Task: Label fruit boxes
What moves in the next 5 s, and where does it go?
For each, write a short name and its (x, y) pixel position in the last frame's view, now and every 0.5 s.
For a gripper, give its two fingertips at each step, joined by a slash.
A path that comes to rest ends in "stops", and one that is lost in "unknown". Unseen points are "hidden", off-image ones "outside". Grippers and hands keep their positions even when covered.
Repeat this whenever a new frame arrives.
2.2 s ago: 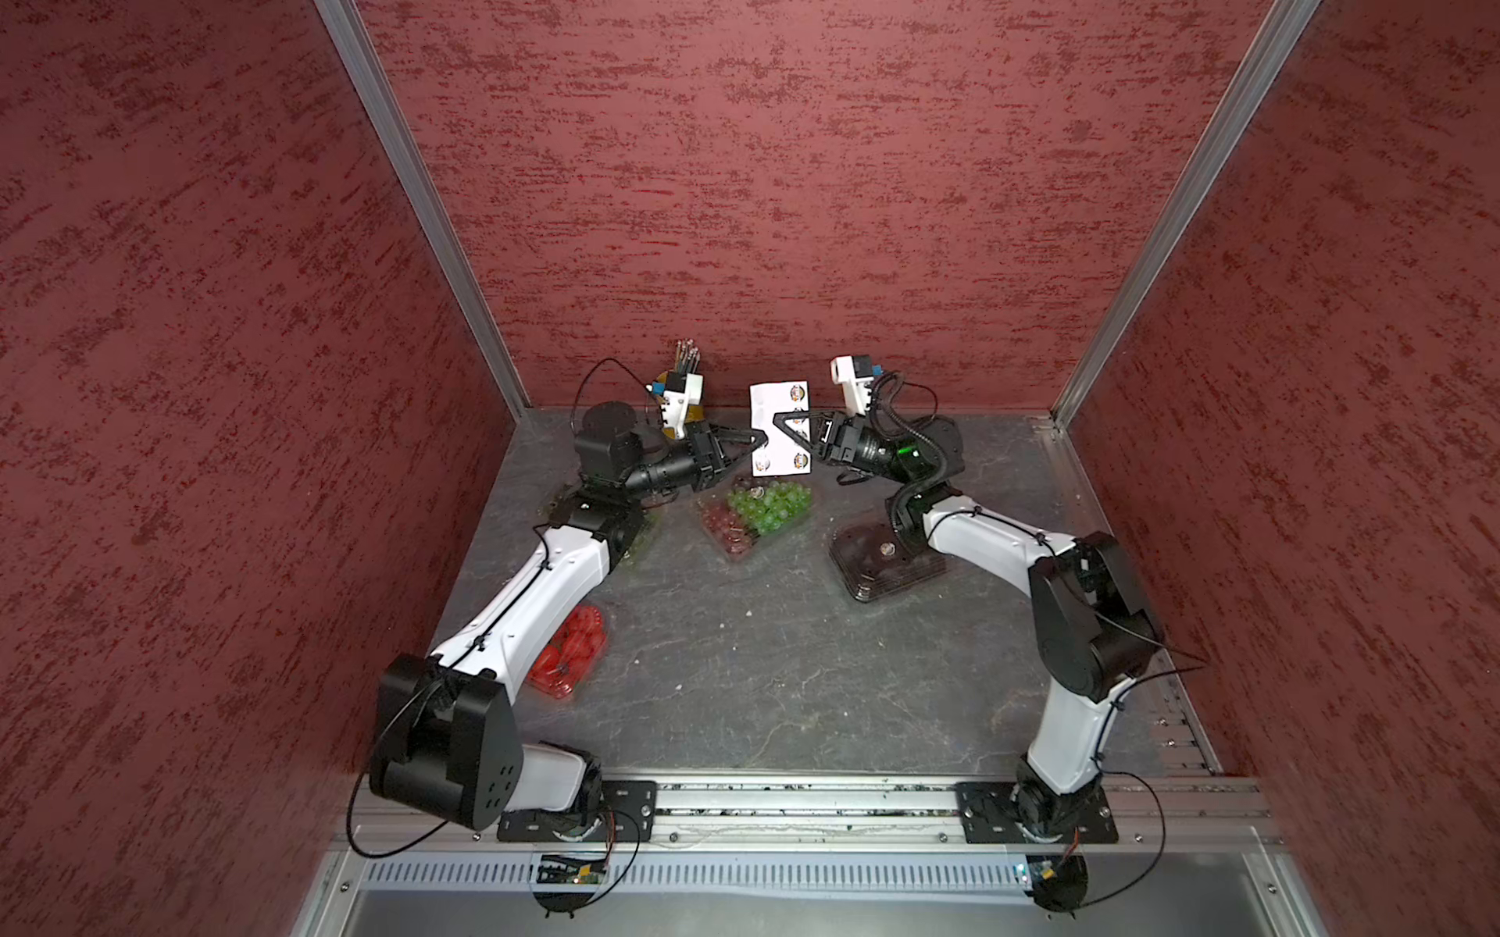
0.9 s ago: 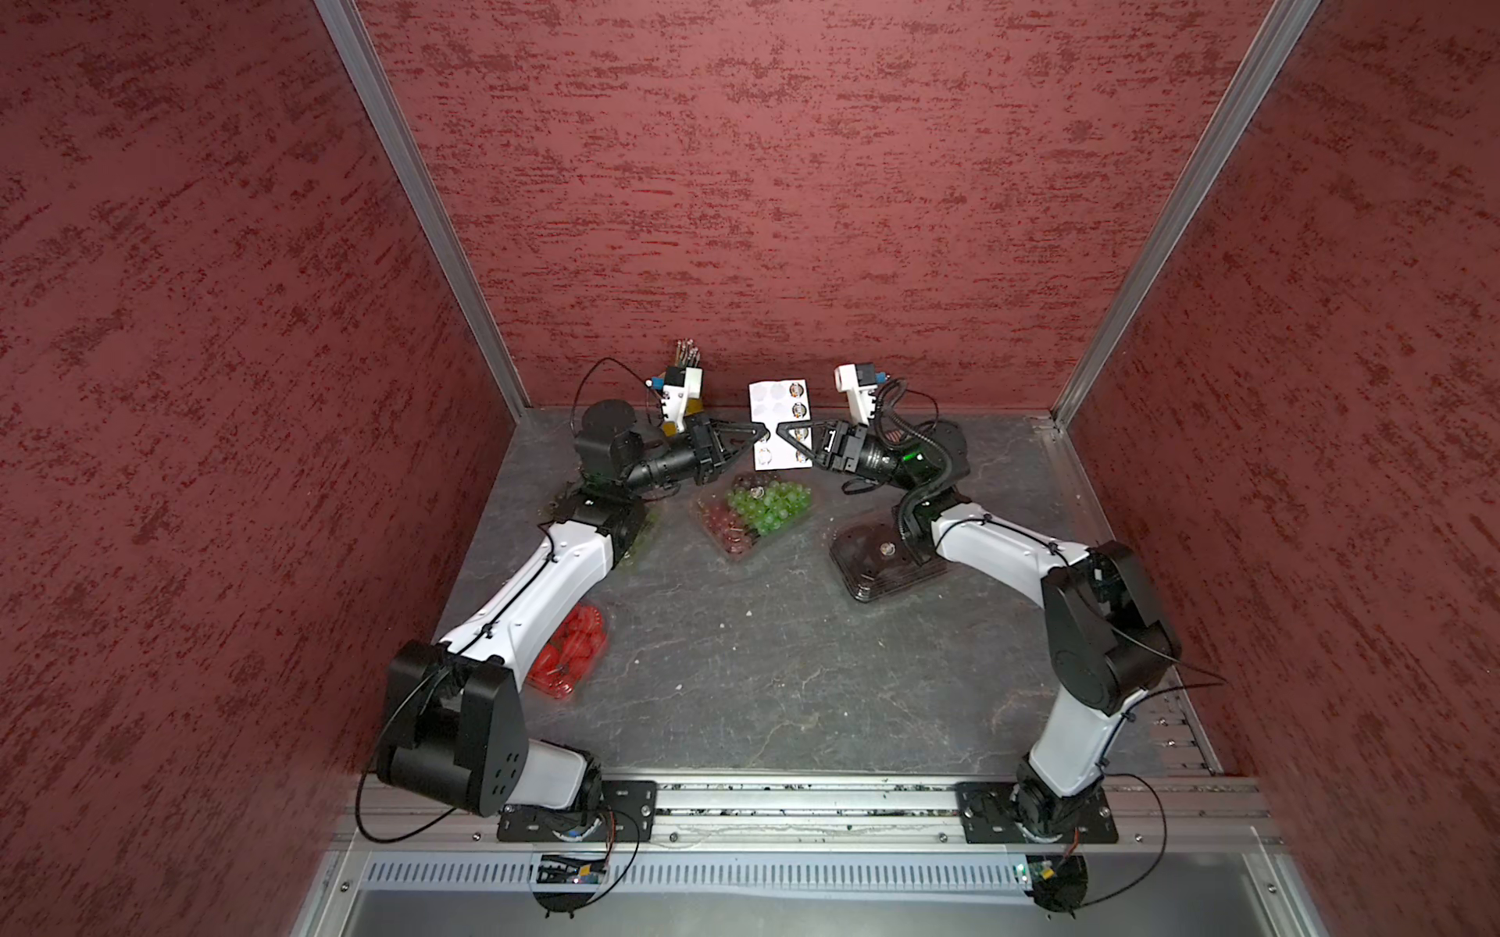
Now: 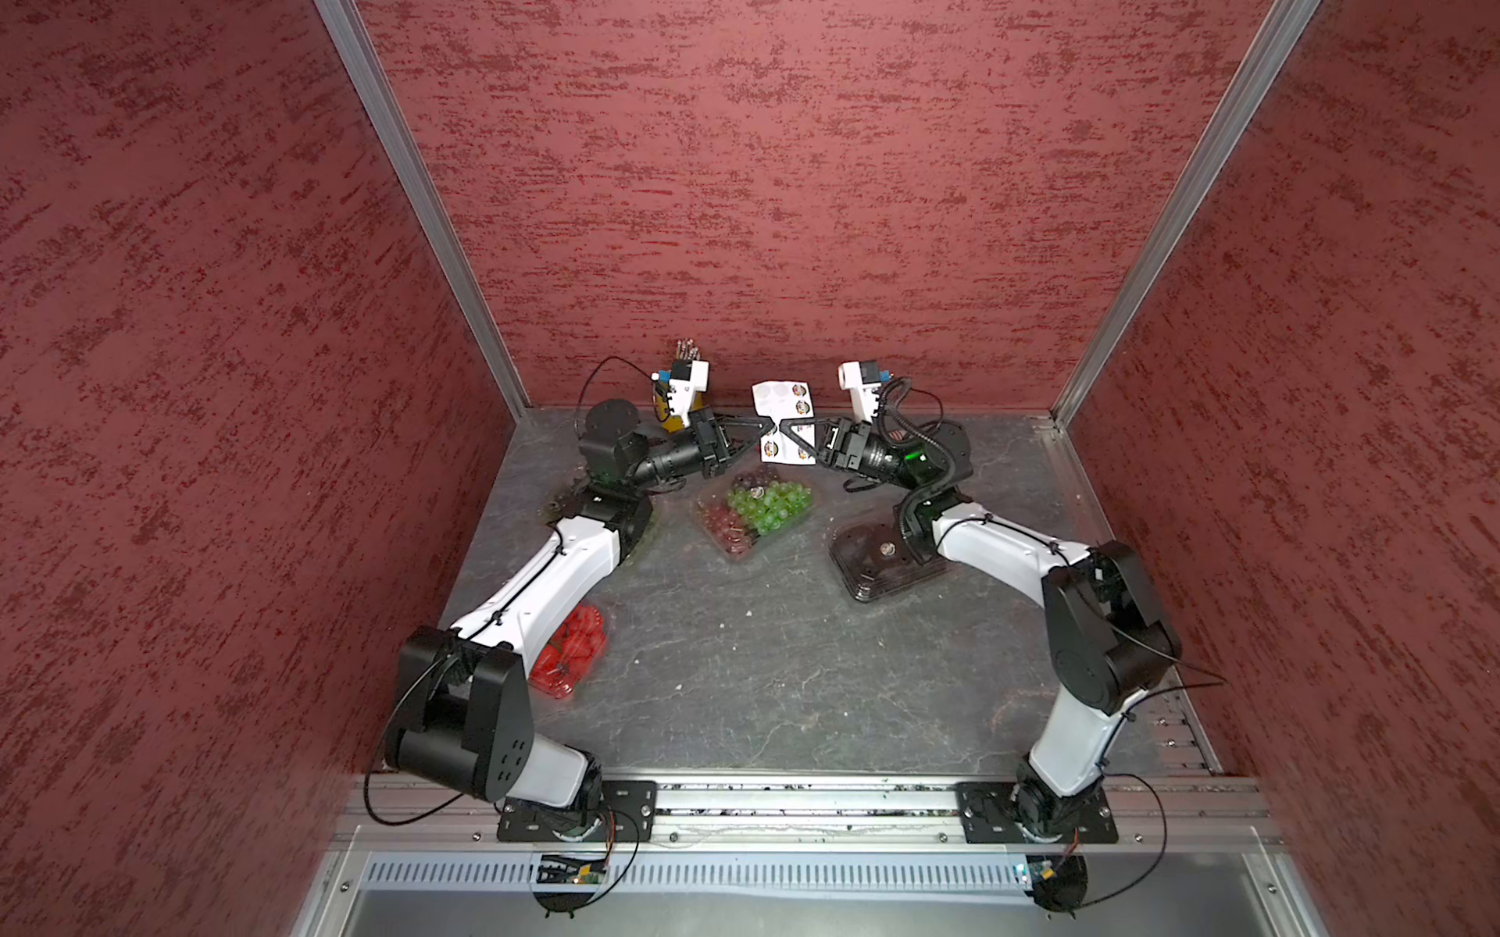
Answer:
robot's left gripper: (773, 425)/(773, 425) (777, 425)/(777, 425) (766, 425)/(766, 424) (760, 432)/(760, 431) (773, 431)/(773, 431) (775, 431)/(775, 431) (745, 436)/(752, 428) (762, 441)/(778, 436) (755, 451)/(774, 447) (747, 451)/(766, 448) (737, 450)/(756, 446)

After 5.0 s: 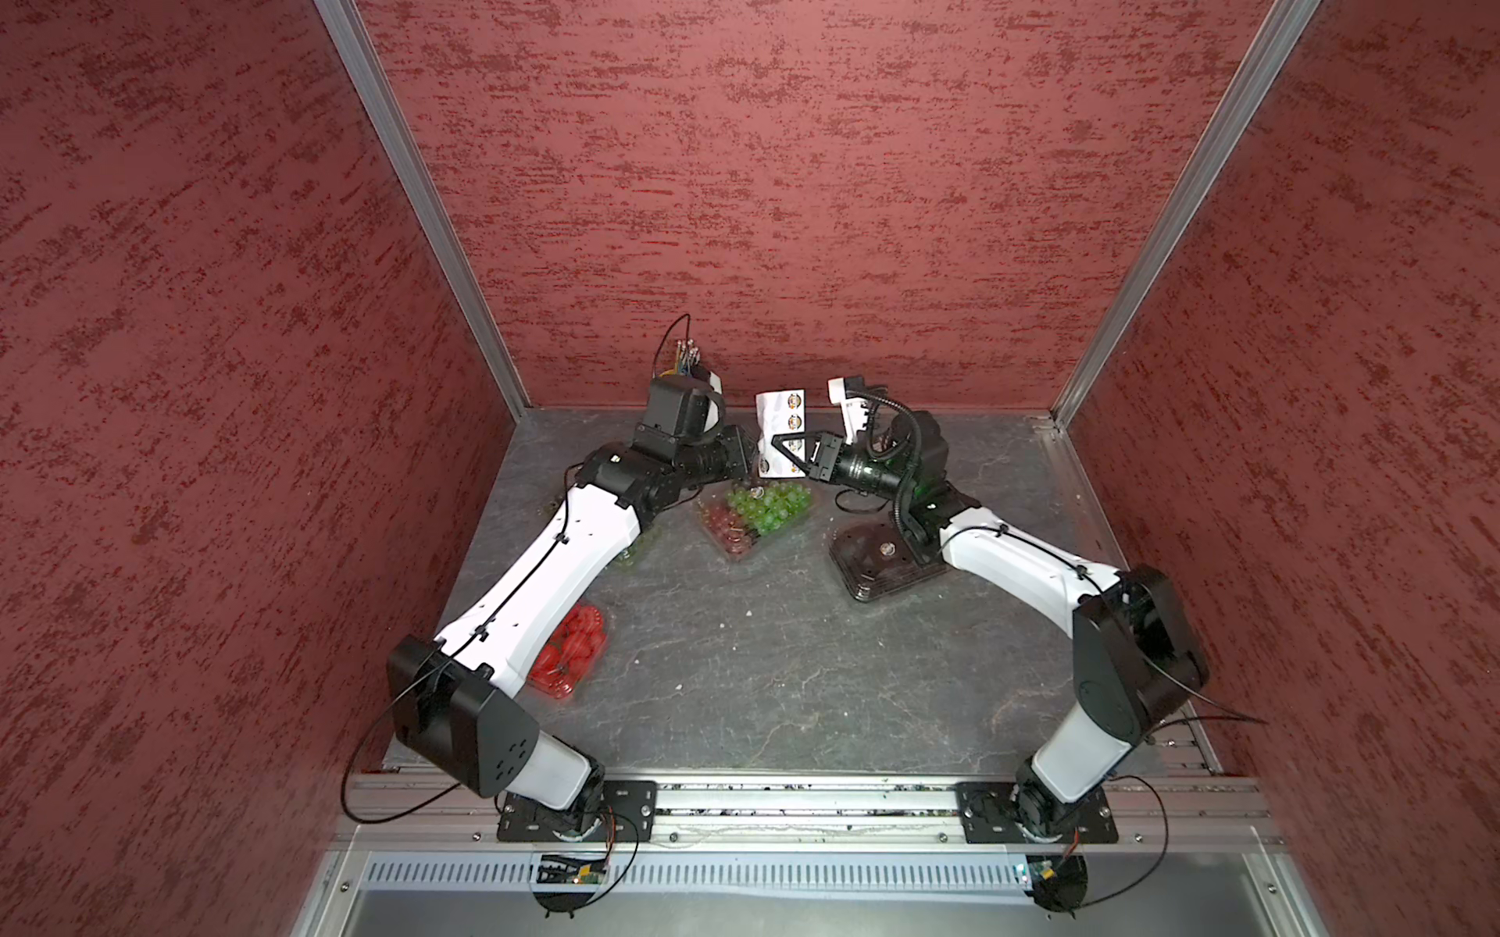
round fruit sticker: (764, 443) (765, 443) (766, 443) (764, 440) (762, 440) (762, 440) (748, 438) (705, 438) hidden hidden hidden
robot's left gripper: (737, 451)/(756, 446) (749, 446)/(766, 442) (753, 452)/(767, 449) (751, 450)/(764, 447) (758, 446)/(765, 444) (761, 443)/(761, 443) (744, 442)/(744, 442) (704, 440)/(704, 440) (606, 488)/(606, 488) (541, 566)/(541, 566) (510, 610)/(510, 610)

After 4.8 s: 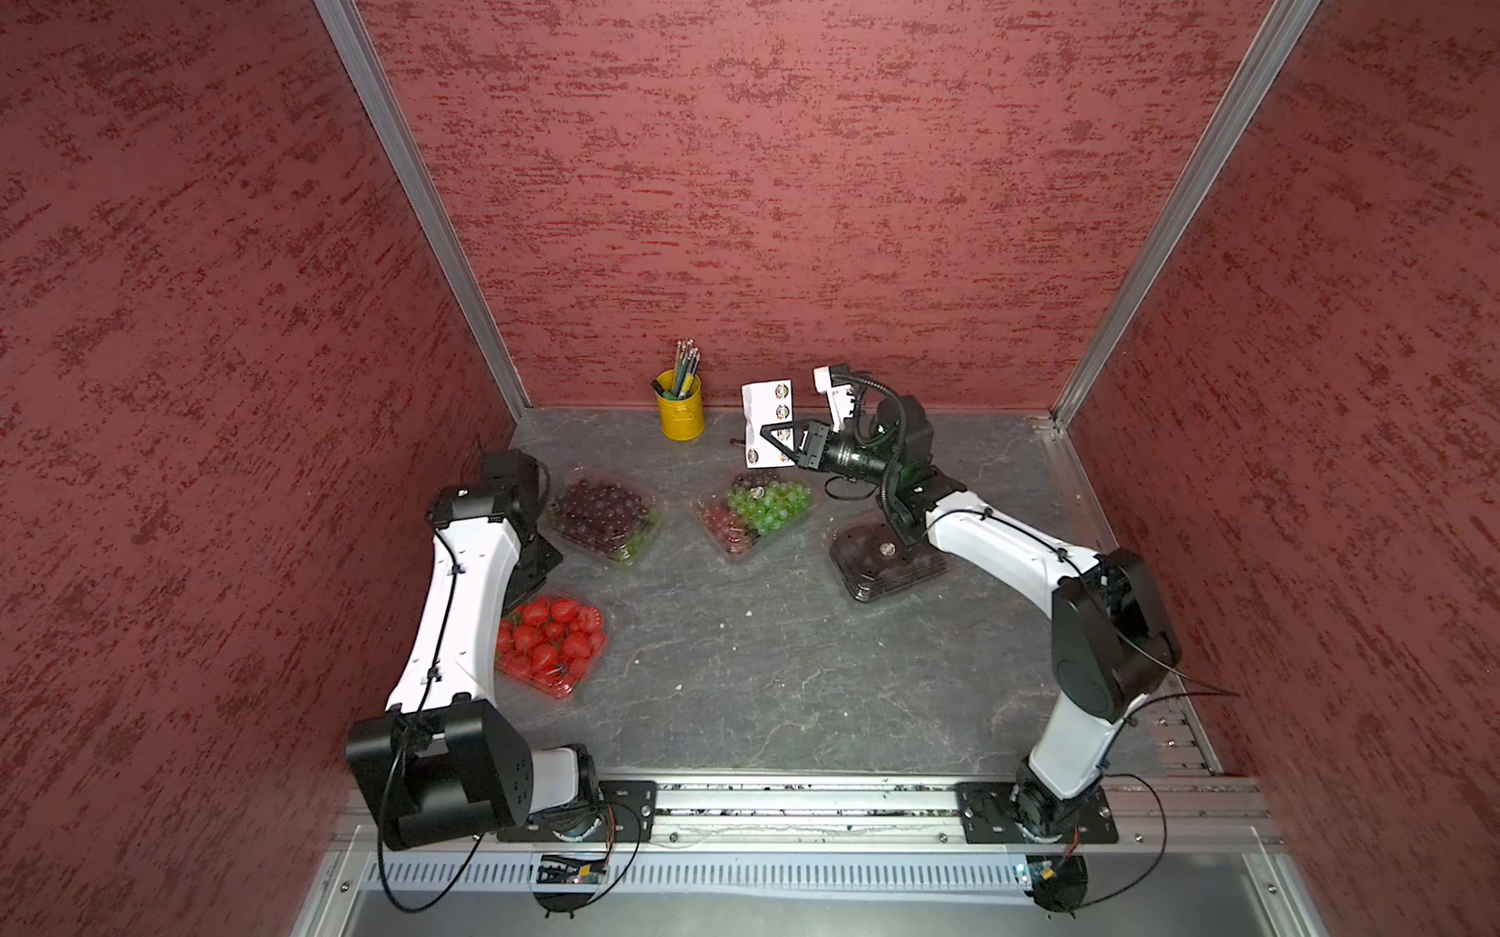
robot's left gripper: (519, 596)/(519, 596) (507, 627)/(507, 627) (512, 629)/(512, 629) (520, 626)/(520, 626) (525, 628)/(525, 628) (525, 628)/(533, 620) (511, 624)/(511, 624) (519, 630)/(519, 630) (521, 632)/(521, 632) (532, 618)/(532, 618) (552, 560)/(565, 548)

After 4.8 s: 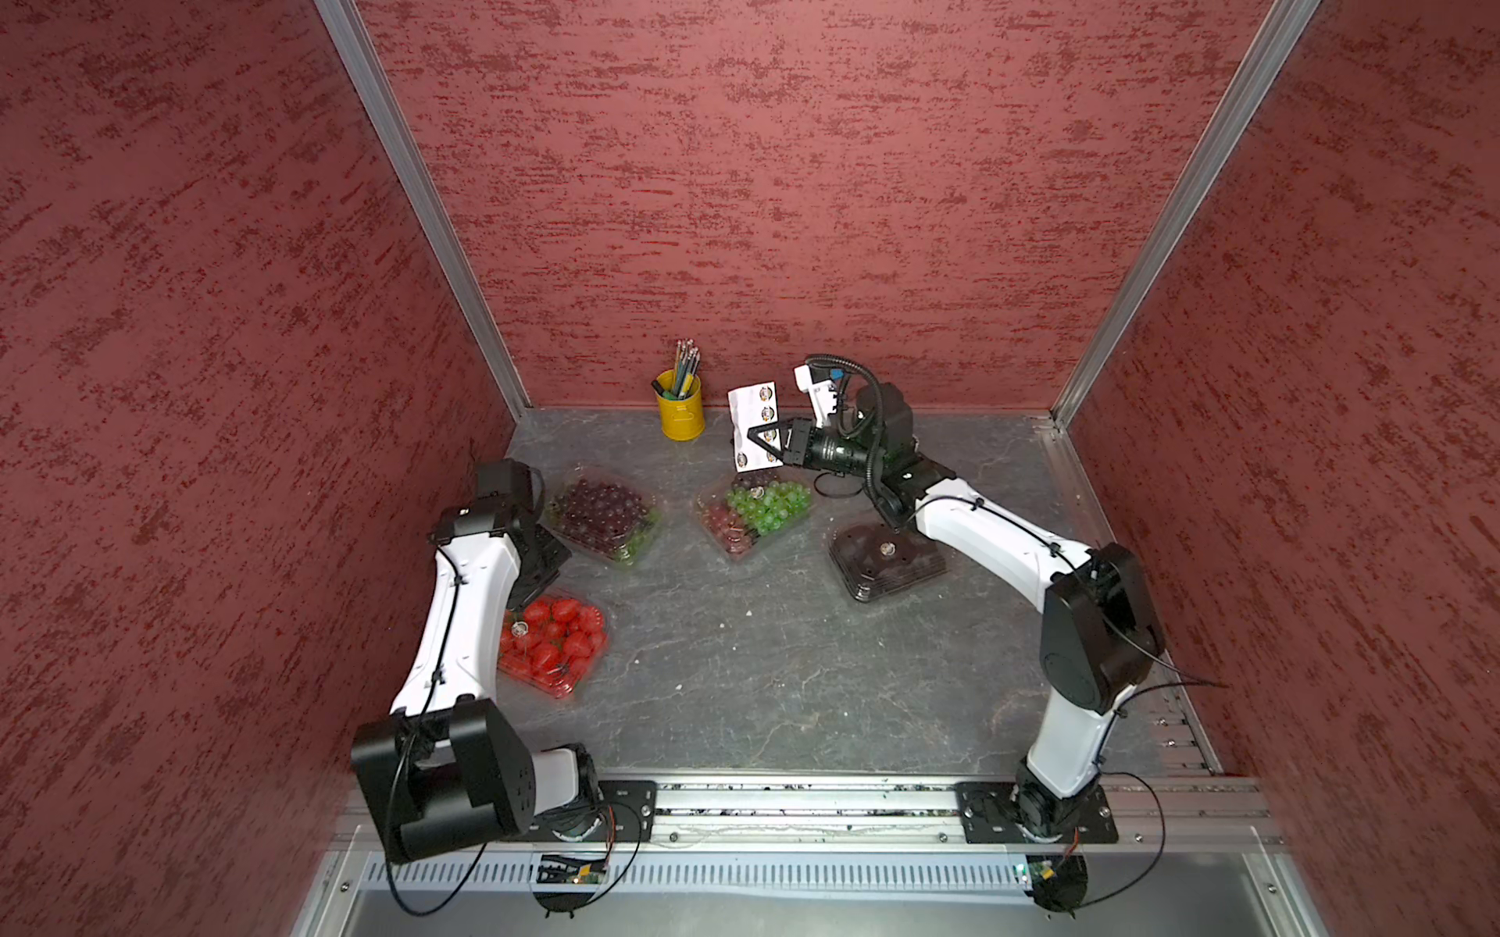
white sticker sheet: (755, 426) (757, 431) (773, 412) (774, 402) (776, 398) (776, 398) (776, 400) (770, 398) (765, 395) (770, 403) (773, 415)
round fruit sticker: (743, 459) (745, 464) (755, 444) (753, 436) stops
robot's left gripper: (540, 585)/(542, 583) (577, 523)/(612, 491) (654, 459)/(674, 432) (727, 442)/(734, 431) (749, 436)/(753, 430) (753, 427)/(754, 424) (756, 428)/(757, 426) (755, 423)/(755, 423) stops
robot's right gripper: (748, 435)/(748, 435) (750, 439)/(750, 439) (770, 419)/(770, 419) (774, 403)/(774, 403) (775, 403)/(774, 403) (774, 403)/(774, 403) (774, 403)/(774, 403) (775, 405)/(772, 407) (768, 420)/(767, 421) stops

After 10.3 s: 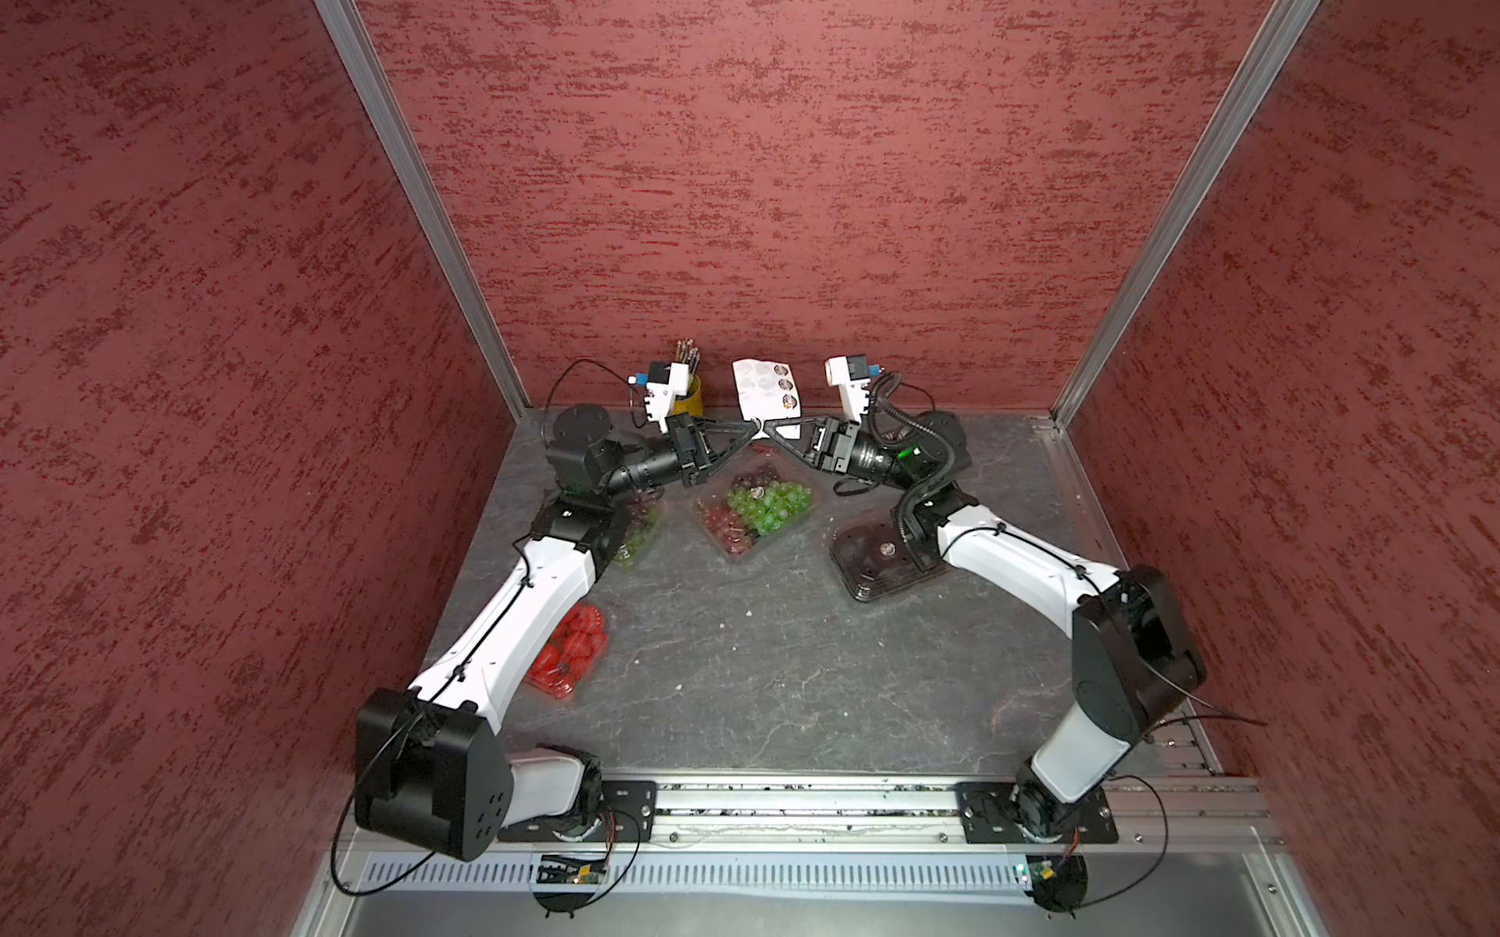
round fruit sticker: (755, 429) (750, 429) (741, 435) (736, 440) (734, 440) (731, 440) (731, 440) (734, 440) (732, 440) (726, 440) (713, 440)
robot's left gripper: (755, 430)/(755, 428) (729, 433)/(735, 426) (733, 446)/(742, 440) (731, 444)/(737, 440) (721, 443)/(727, 440) (728, 439)/(734, 435) (727, 440)/(736, 435) (732, 443)/(737, 439) (732, 443)/(733, 442) (732, 442)/(732, 442) (717, 442)/(720, 440)
robot's right gripper: (764, 426)/(764, 426) (763, 432)/(763, 432) (749, 438)/(749, 438) (742, 441)/(742, 441) stops

